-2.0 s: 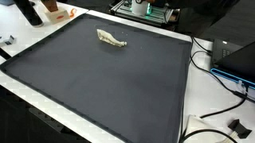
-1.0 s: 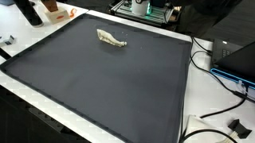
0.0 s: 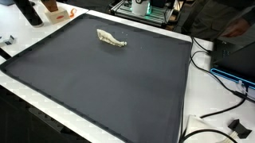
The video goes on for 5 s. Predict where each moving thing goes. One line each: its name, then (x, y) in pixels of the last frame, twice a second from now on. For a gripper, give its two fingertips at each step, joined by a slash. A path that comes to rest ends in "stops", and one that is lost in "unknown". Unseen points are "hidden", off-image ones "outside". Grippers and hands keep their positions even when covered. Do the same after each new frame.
teal measuring scoop: hidden hidden hidden hidden hidden (113, 2) (118, 12) (121, 21) (119, 27) (118, 33) (122, 23)
gripper: outside outside outside outside outside outside outside (110, 20)/(115, 13) (108, 29)/(112, 24) (109, 29)/(112, 25) (111, 22)/(115, 18)

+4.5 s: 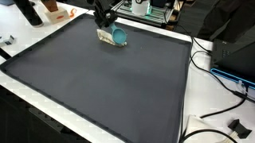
teal measuring scoop: (118, 33) (122, 22) (127, 12) (129, 2) (119, 2) (103, 2) (92, 7) (80, 13) (79, 17) (84, 20) (87, 23)
gripper: (109, 29)/(112, 25) (111, 22)/(115, 17) (118, 6)/(124, 0) outside outside outside outside (72, 3)/(78, 12) (75, 9)/(80, 18) (82, 14)/(86, 22) (86, 18)/(91, 26)

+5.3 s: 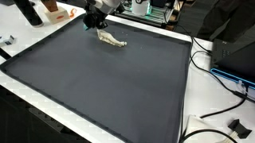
teal measuring scoop: (88, 24) (90, 25) (89, 22) (95, 14) (102, 5) (104, 3) (106, 1) (108, 2) (113, 7) (121, 17) (122, 18)
gripper: (87, 19)/(93, 27) (89, 20)/(95, 28) (88, 16)/(96, 23) (91, 5)/(101, 12) outside outside outside outside outside (111, 9)/(120, 3) (115, 11)/(122, 3)

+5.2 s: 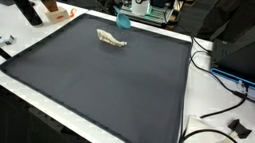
teal measuring scoop: (122, 19) (117, 27) (117, 31) (117, 34) (116, 36) (116, 38) stops
gripper: (113, 14)/(119, 6) (110, 22)/(113, 16) (111, 26)/(113, 22) (110, 27)/(111, 23) (112, 31)/(112, 27) (112, 34)/(113, 30) stops

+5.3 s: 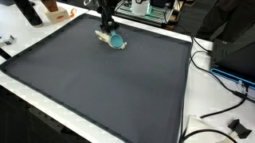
teal measuring scoop: (116, 39) (116, 36) (116, 30) (116, 23) (114, 13) (112, 5) (111, 2) (111, 1) (110, 1) hidden hidden
gripper: (111, 34)/(113, 31) (111, 32)/(113, 28) (109, 25)/(114, 22) (109, 15)/(115, 13) (106, 2)/(114, 2) outside outside outside outside outside outside

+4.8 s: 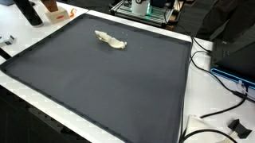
teal measuring scoop: hidden hidden hidden (95, 1) (97, 5) (99, 10) (102, 16) (105, 21) (110, 25) (116, 29) (119, 28)
gripper: outside outside outside outside/(102, 5) outside/(104, 11) (101, 4)/(105, 16) (105, 10)/(110, 21) (109, 12)/(115, 23) (113, 14)/(121, 23) (116, 16)/(127, 22) (117, 15)/(128, 18)

